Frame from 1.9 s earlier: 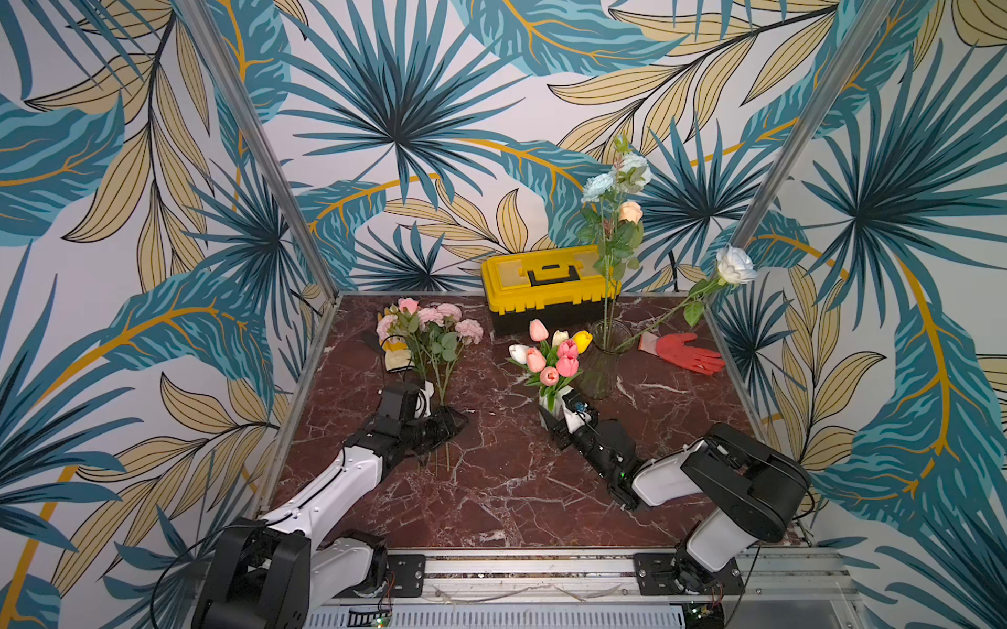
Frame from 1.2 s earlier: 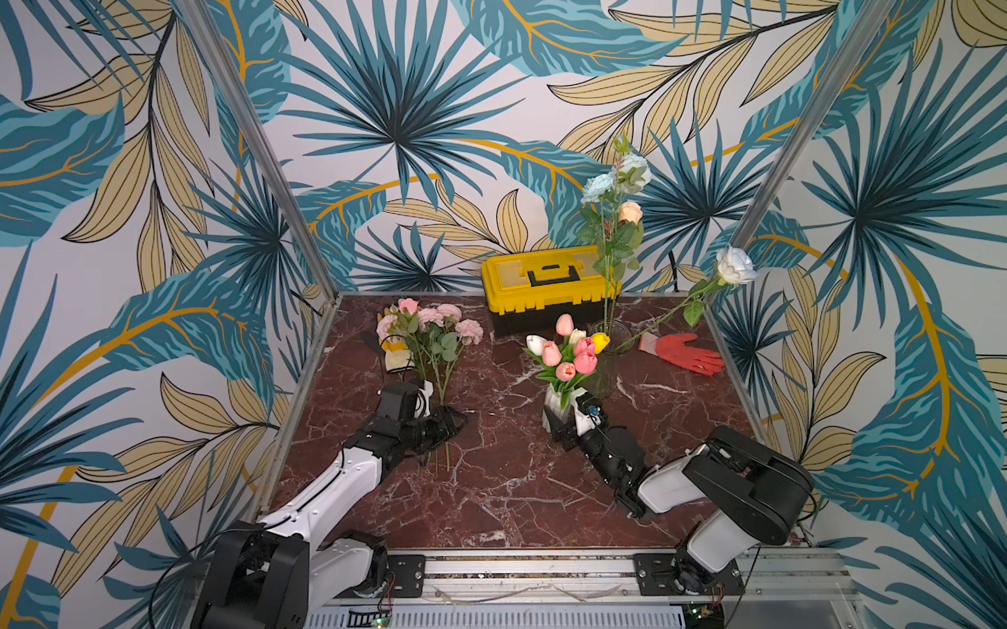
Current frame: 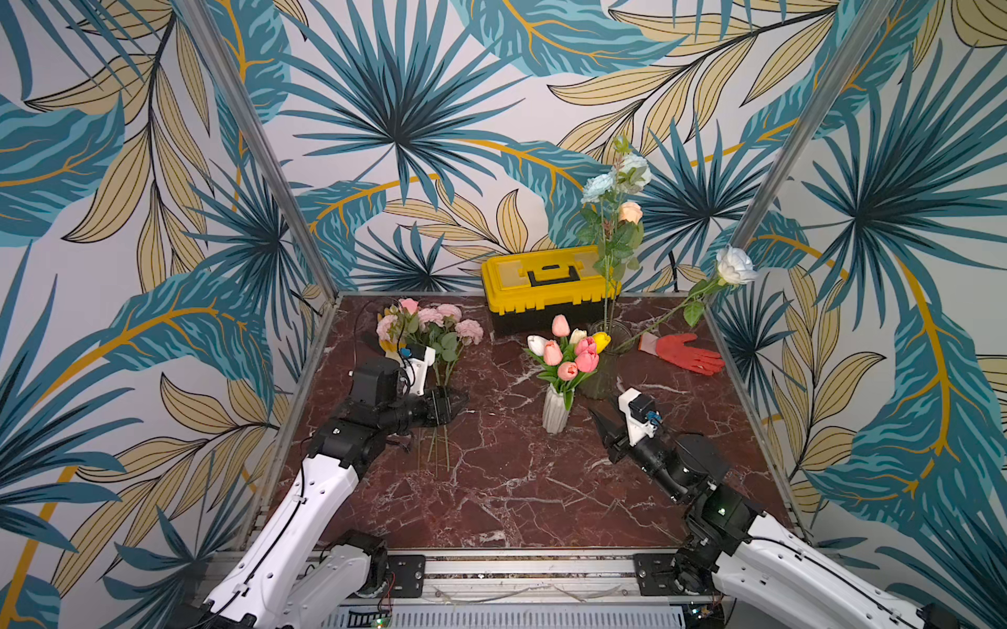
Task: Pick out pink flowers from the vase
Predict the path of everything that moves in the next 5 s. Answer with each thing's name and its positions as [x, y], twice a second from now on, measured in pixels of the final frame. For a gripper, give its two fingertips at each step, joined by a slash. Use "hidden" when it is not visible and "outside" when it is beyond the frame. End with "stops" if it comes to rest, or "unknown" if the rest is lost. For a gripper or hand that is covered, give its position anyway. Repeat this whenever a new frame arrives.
bright pink tulip: [576, 376] [576, 376] [576, 376] [576, 376] [574, 374] [578, 366] [591, 353] [615, 343] [615, 344] [580, 348] [560, 342]
left gripper: [469, 399]/[463, 392] [462, 402]/[456, 395] [458, 404]/[452, 396] [458, 404]/[452, 396] [458, 404]/[452, 396] [458, 404]/[452, 396] [458, 404]/[452, 396] [465, 408]/[458, 399] [492, 408]/[476, 394] [515, 420]/[500, 396] [522, 423]/[512, 401]
right gripper: [588, 407]/[612, 390] [580, 395]/[601, 381] [581, 387]/[598, 376] [576, 385]/[593, 376] [576, 377]/[584, 373] [577, 368]/[583, 365] [590, 352]/[595, 349] [616, 340]/[621, 337] [616, 343]/[620, 339] [582, 346]/[585, 342] [558, 342]/[561, 338]

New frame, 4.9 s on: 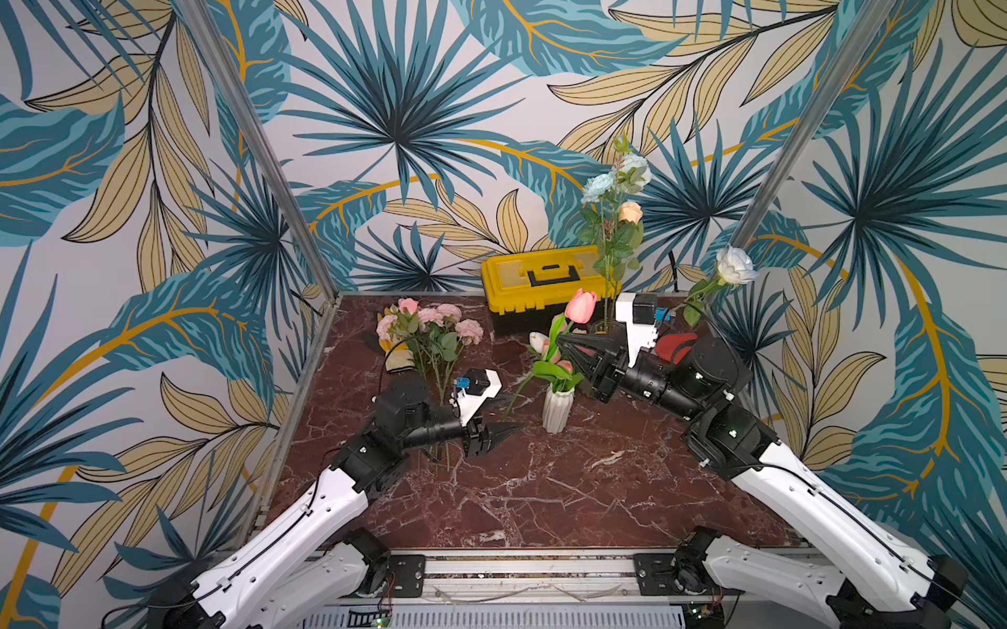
bright pink tulip: [560, 341] [557, 346] [500, 332] [444, 319] [416, 340] [407, 367] stops
left gripper: [524, 425]/[513, 398] [513, 417]/[510, 412] [480, 407]/[476, 403] [447, 398]/[442, 394] [427, 404]/[422, 402] [419, 414]/[411, 413] [422, 410]/[403, 412] [440, 400]/[421, 399] [454, 397]/[436, 393] [456, 411]/[440, 405] [458, 414]/[442, 407]
right gripper: [559, 341]/[562, 337] [554, 348]/[557, 343] [557, 353]/[566, 342] [561, 358]/[576, 341] [565, 366]/[581, 348] [568, 374]/[583, 355] [570, 368]/[587, 351] [580, 382]/[596, 363] [584, 392]/[599, 373] [575, 377]/[592, 365] [575, 367]/[589, 359]

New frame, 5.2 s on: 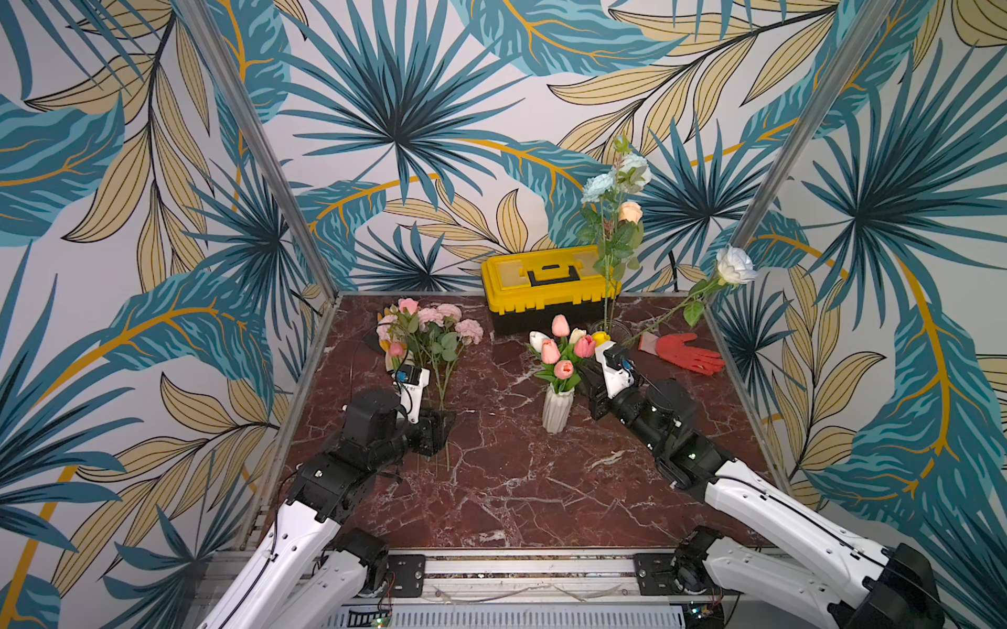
bright pink tulip: [576, 363] [573, 365] [587, 357] [632, 346] [615, 360] [564, 348] [551, 344] [529, 339] [439, 311] [403, 332] [398, 359]
left gripper: [458, 414]/[442, 407] [458, 414]/[442, 407] [458, 414]/[442, 407] [464, 417]/[448, 407] [486, 415]/[469, 401] [517, 427]/[502, 401] [520, 423]/[511, 404] [508, 411]/[505, 407] [461, 393]/[455, 390] [435, 401]/[428, 398] [425, 413]/[417, 412]
right gripper: [574, 365]/[587, 359] [577, 363]/[584, 359] [588, 357]/[593, 354] [629, 348]/[634, 344] [615, 363]/[618, 358] [565, 347]/[568, 342] [551, 345]/[554, 340] [549, 353]/[555, 342] [573, 373]/[582, 348] [576, 382]/[587, 356] [577, 394]/[588, 367]

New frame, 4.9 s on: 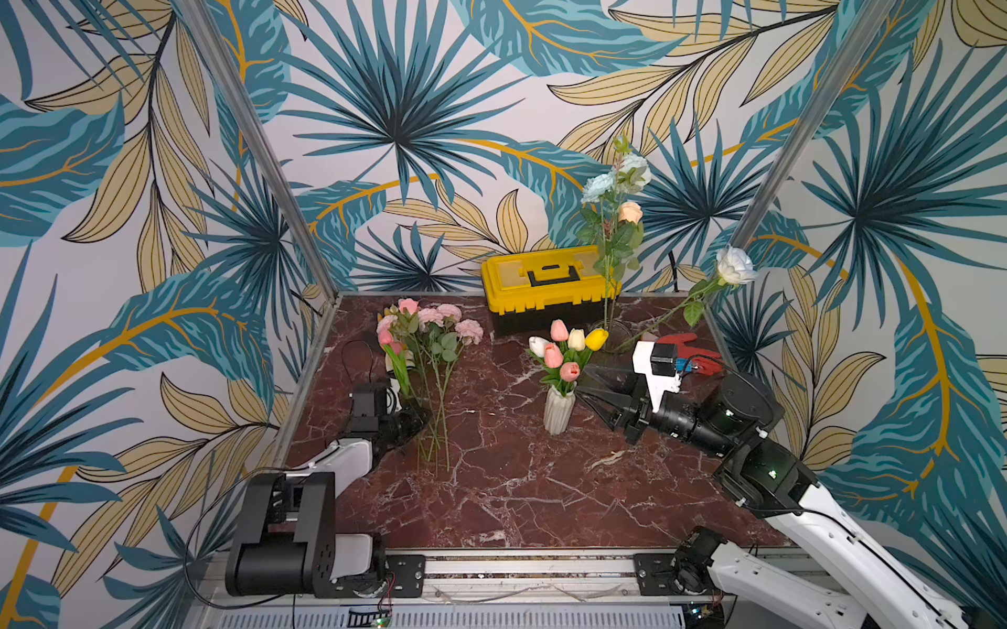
pale pink tulip: [566, 382] [566, 382] [566, 382] [566, 382] [566, 382] [565, 381] [565, 381] [570, 377] [588, 369] [605, 359] [596, 355]
left gripper: [423, 414]/[417, 412] [433, 412]/[415, 412] [436, 406]/[418, 403] [450, 405]/[432, 398] [471, 414]/[454, 404] [475, 422]/[461, 412] [474, 423]/[462, 414] [472, 421]/[459, 412] [470, 418]/[456, 409] [477, 415]/[461, 402] [496, 416]/[479, 394]
right gripper: [576, 393]/[587, 366] [579, 396]/[592, 368] [582, 381]/[596, 357] [588, 380]/[602, 360] [584, 394]/[598, 377] [567, 388]/[581, 375] [566, 383]/[575, 376] [574, 380]/[579, 375] [591, 370]/[596, 366] [604, 359]/[609, 354] [593, 352]/[597, 347]

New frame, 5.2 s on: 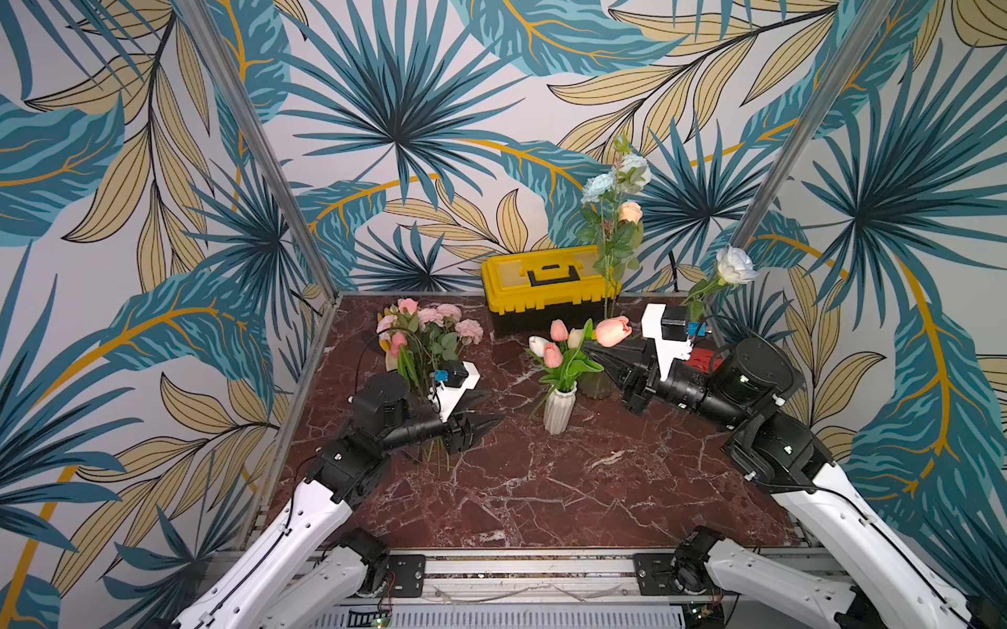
pale pink tulip: [587, 354] [569, 354] [561, 356] [555, 360] [512, 337] [453, 332] [413, 358] stops
left gripper: [505, 418]/[489, 392] [523, 417]/[511, 392] [525, 412]/[516, 395] [524, 410]/[519, 400] [498, 394]/[494, 389] [456, 389]/[451, 386] [425, 403]/[419, 402] [427, 404]/[415, 402] [436, 397]/[417, 394] [468, 403]/[447, 393] [462, 412]/[442, 401]
right gripper: [584, 349]/[588, 344] [566, 349]/[570, 344] [558, 353]/[564, 345] [552, 360]/[561, 346] [564, 365]/[574, 344] [578, 371]/[589, 348] [582, 380]/[594, 356] [589, 384]/[602, 361] [596, 383]/[609, 364] [581, 398]/[595, 378] [557, 387]/[571, 372]

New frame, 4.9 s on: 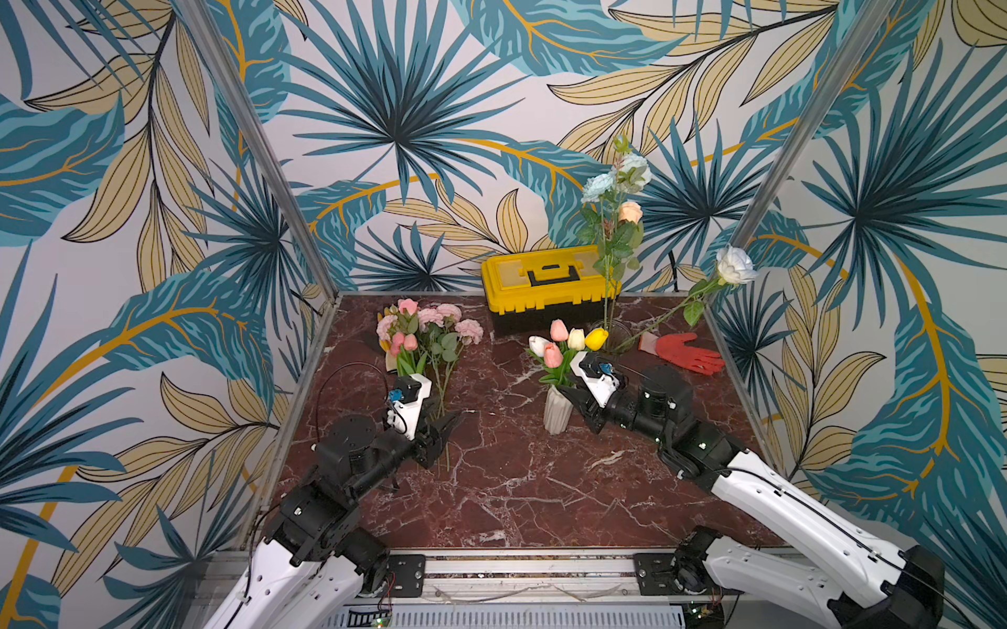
pale pink tulip: [555, 373] [555, 373] [555, 373] [572, 353] [590, 344] [573, 381] [563, 392] [560, 388] [543, 371] [448, 348] [404, 343]
left gripper: [463, 412]/[442, 401] [458, 414]/[439, 403] [458, 414]/[439, 403] [468, 416]/[445, 403] [496, 420]/[475, 398] [524, 426]/[510, 399] [537, 431]/[529, 404] [541, 421]/[538, 414] [527, 418]/[524, 413] [459, 406]/[453, 403] [426, 404]/[420, 401]
right gripper: [559, 390]/[573, 374] [551, 374]/[565, 365] [554, 370]/[560, 365] [580, 350]/[585, 345] [604, 344]/[609, 340] [584, 392]/[587, 387] [574, 399]/[577, 393] [570, 398]/[574, 388] [565, 398]/[577, 375] [576, 401]/[588, 371] [579, 403]/[592, 371]

